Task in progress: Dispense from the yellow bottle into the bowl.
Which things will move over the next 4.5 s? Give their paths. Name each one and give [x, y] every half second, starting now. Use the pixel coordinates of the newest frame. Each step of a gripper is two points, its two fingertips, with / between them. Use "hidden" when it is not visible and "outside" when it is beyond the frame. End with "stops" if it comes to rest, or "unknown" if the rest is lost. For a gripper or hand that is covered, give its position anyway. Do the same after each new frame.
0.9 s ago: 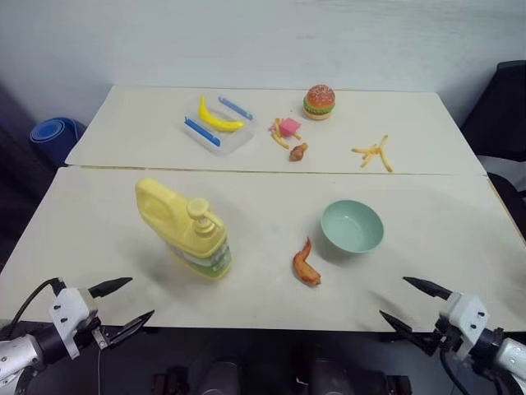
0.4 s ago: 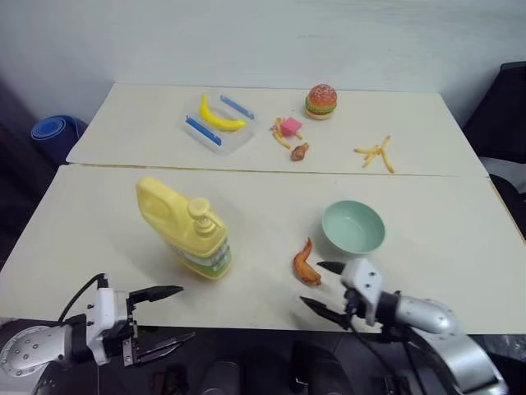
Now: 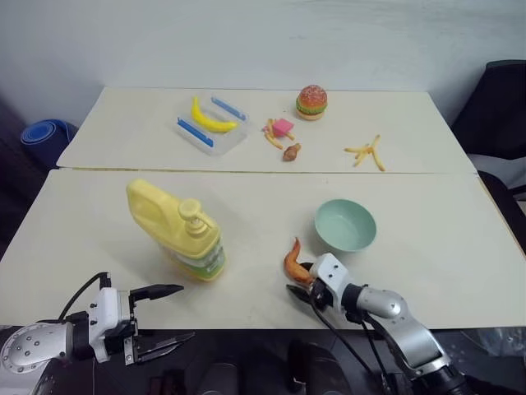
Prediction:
toy fried chicken wing: [297, 265] [383, 235] [421, 246] [421, 246] [421, 246] [421, 246] hidden hidden hidden [421, 246]
green bowl: [352, 226] [352, 226] [352, 226] [348, 226] [331, 223] [298, 231] [267, 237] [254, 239] [249, 236] [295, 233]
yellow bottle pump head: [198, 211] [198, 211] [198, 211] [198, 211] [198, 211] [198, 211] [198, 211] [198, 211] [193, 215] [183, 216]
left gripper: [184, 287]/[196, 332] [197, 273]/[209, 318] [211, 267]/[223, 314] [197, 264]/[211, 306] [172, 261]/[186, 294] [179, 188]/[184, 197] [205, 178]/[207, 182] [214, 183]/[215, 187] [213, 185]/[215, 189] [134, 206]/[136, 209]
right gripper: [297, 265]/[286, 286] [384, 235]/[371, 252] [421, 239]/[395, 254] [349, 235]/[334, 262] [322, 239]/[315, 249] [296, 263]/[296, 270] [272, 273]/[274, 282] [261, 276]/[263, 285] [256, 273]/[258, 282] [293, 259]/[293, 266]

